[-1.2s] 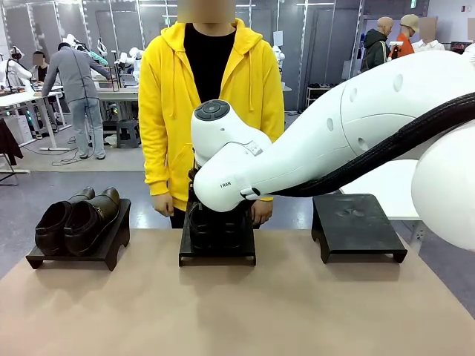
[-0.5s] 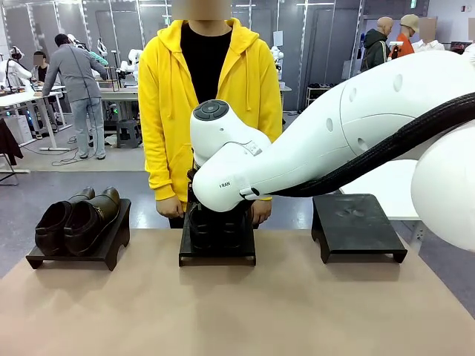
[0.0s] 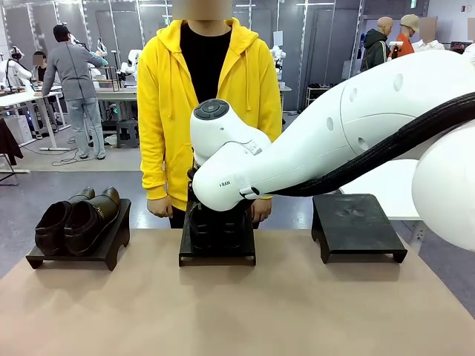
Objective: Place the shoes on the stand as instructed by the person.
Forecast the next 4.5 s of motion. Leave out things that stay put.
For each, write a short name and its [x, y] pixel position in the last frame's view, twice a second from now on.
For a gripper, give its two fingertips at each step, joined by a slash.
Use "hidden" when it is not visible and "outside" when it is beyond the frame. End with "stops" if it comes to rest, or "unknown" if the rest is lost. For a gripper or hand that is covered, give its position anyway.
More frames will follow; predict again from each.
robot's right gripper: [231, 205]/[201, 205] [250, 197]/[218, 188] [311, 207]/[284, 180] [362, 237]/[339, 205] [359, 235]/[336, 204] [399, 230]/[382, 194] outside outside outside outside

